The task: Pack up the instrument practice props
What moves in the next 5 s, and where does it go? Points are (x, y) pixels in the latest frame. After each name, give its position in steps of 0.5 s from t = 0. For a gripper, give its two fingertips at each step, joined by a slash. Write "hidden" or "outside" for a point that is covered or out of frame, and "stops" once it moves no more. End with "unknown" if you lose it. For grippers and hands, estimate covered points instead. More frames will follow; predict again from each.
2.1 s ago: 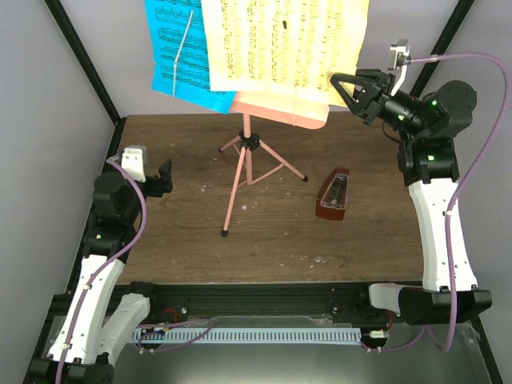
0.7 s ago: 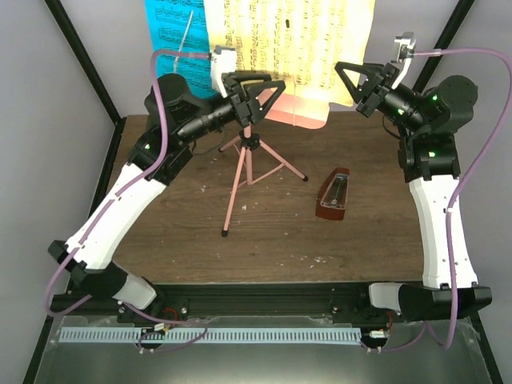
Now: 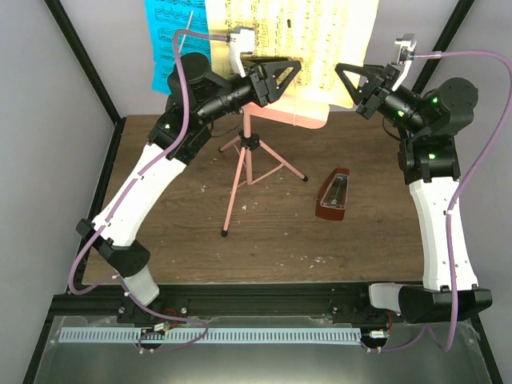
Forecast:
yellow sheet music: (290, 44) (290, 44) (291, 44) (329, 42) (437, 49) (428, 60) (390, 108) (385, 155) (384, 182) (385, 191) (389, 197)
robot's left gripper: (285, 61)/(296, 64) (291, 63)/(297, 65) (298, 64)/(298, 64) (298, 64)/(298, 64) (294, 64)/(299, 65) (271, 77)/(286, 87) (204, 130)/(223, 140) (187, 175)/(210, 180) (181, 178)/(205, 184) (182, 180)/(206, 187) (212, 188)/(225, 190)
robot's right gripper: (338, 67)/(338, 67) (338, 67)/(338, 67) (338, 67)/(338, 67) (366, 65)/(366, 65) (449, 92)/(449, 92) (429, 109)/(429, 109) (401, 127)/(401, 127) (393, 182)/(393, 182) (385, 199)/(386, 205) (396, 185)/(406, 208) (375, 164)/(393, 178)

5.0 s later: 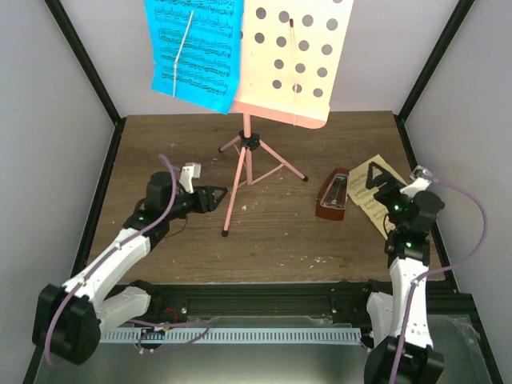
blue sheet music: (195, 51) (194, 52) (194, 52) (183, 55) (204, 57) (211, 58) stops
pink music stand: (253, 90) (252, 90) (251, 90) (239, 91) (251, 90) (255, 90) stops
robot's left gripper: (214, 189)/(227, 190) (234, 170)/(247, 172) (244, 165)/(248, 166) (235, 167)/(239, 168) (261, 166)/(265, 166) (245, 165)/(266, 167) (181, 170)/(205, 169) (147, 170)/(177, 172) (144, 173)/(174, 175) (143, 173)/(174, 175) (137, 170)/(168, 170)
robot's right gripper: (371, 163)/(388, 176) (344, 167)/(363, 172) (341, 169)/(360, 173) (341, 170)/(359, 174) (341, 170)/(359, 173) (320, 179)/(336, 179) (269, 187)/(279, 172) (254, 120)/(266, 109) (250, 97)/(268, 92) (252, 98)/(265, 96) (251, 93)/(259, 92)

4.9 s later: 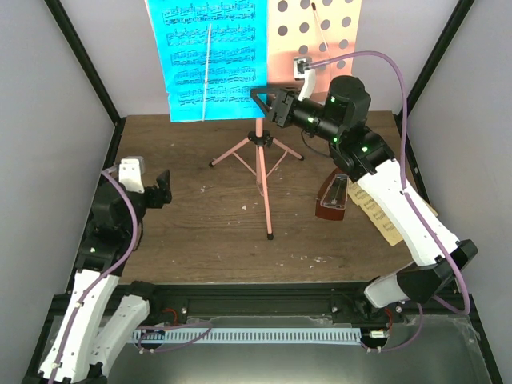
blue sheet music: (211, 58) (211, 58) (211, 58) (209, 57) (208, 56) (218, 55) (282, 51) (364, 51) (396, 78) (370, 135) (376, 151)
robot's left gripper: (138, 171)/(168, 171) (118, 105)/(145, 108) (182, 69)/(198, 72) (196, 60)/(207, 63) (203, 63)/(211, 64) (209, 64)/(209, 64) (210, 64)/(210, 64) (208, 63)/(208, 63) (199, 72)/(213, 75) (174, 144)/(195, 150) (170, 170)/(192, 175)
robot's right gripper: (251, 93)/(259, 92) (255, 90)/(261, 90) (249, 88)/(250, 88) (249, 86)/(249, 86) (249, 85)/(249, 85) (249, 83)/(249, 83) (256, 86)/(256, 86) (363, 89)/(363, 89) (379, 126)/(379, 126) (355, 165)/(355, 165) (373, 141)/(373, 141)

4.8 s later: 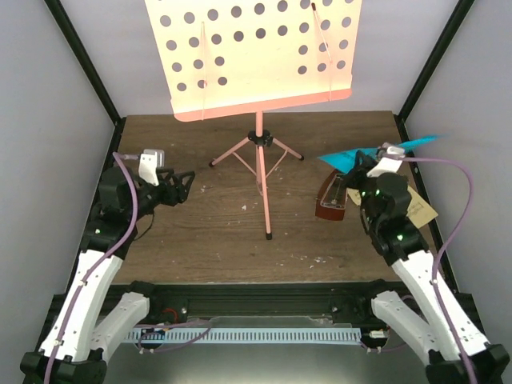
blue sheet music: (373, 156) (382, 141) (386, 152) (378, 171) (378, 180) (385, 181) stops
robot's left gripper: (173, 170)/(194, 173) (167, 173)/(189, 178) (165, 175)/(188, 179) stops
robot's right gripper: (360, 152)/(360, 152) (389, 125)/(389, 125) (386, 136)/(386, 136) (367, 187)/(367, 187) (369, 184)/(378, 196) (382, 163)/(401, 179) (297, 150)/(307, 149) (274, 142)/(278, 144) (267, 140)/(269, 140) stops

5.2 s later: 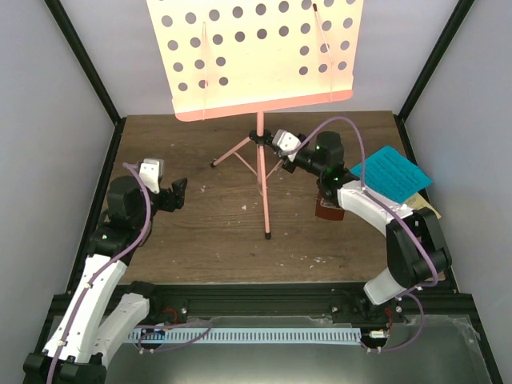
pink music stand: (257, 90) (257, 90) (257, 90) (257, 90) (257, 90) (257, 90) (257, 90) (257, 90) (258, 90) (263, 92) (268, 93)
robot's right gripper: (267, 143)/(269, 140) (268, 161)/(278, 146) (267, 170)/(286, 153) (266, 151)/(280, 155) (273, 133)/(274, 151) (273, 137)/(272, 146) (272, 140)/(272, 143) (272, 139)/(272, 145) (272, 140)/(272, 142) (276, 145)/(277, 145) (277, 147)/(279, 145)

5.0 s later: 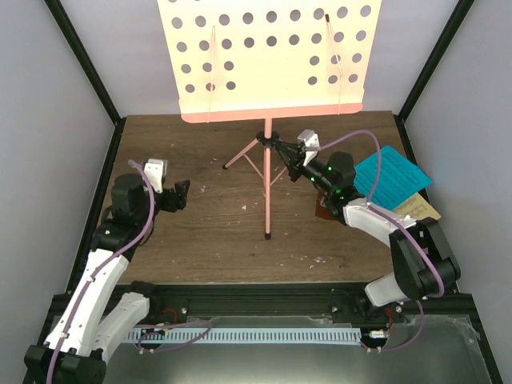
robot's left gripper: (165, 178)/(189, 182) (165, 178)/(189, 182) (165, 178)/(189, 183) (165, 179)/(189, 183) (165, 178)/(189, 183) (165, 178)/(189, 183) (165, 178)/(189, 183) (165, 179)/(189, 183) (166, 179)/(190, 183) (167, 179)/(191, 184) (204, 188)/(222, 192)
robot's right gripper: (277, 147)/(279, 145) (279, 151)/(286, 143) (283, 158)/(308, 141) (283, 141)/(291, 152) (281, 136)/(281, 152) (281, 137)/(280, 147) (280, 142)/(280, 144) (280, 143)/(281, 143) (279, 148)/(288, 144) (292, 158)/(317, 147) (303, 176)/(323, 168)

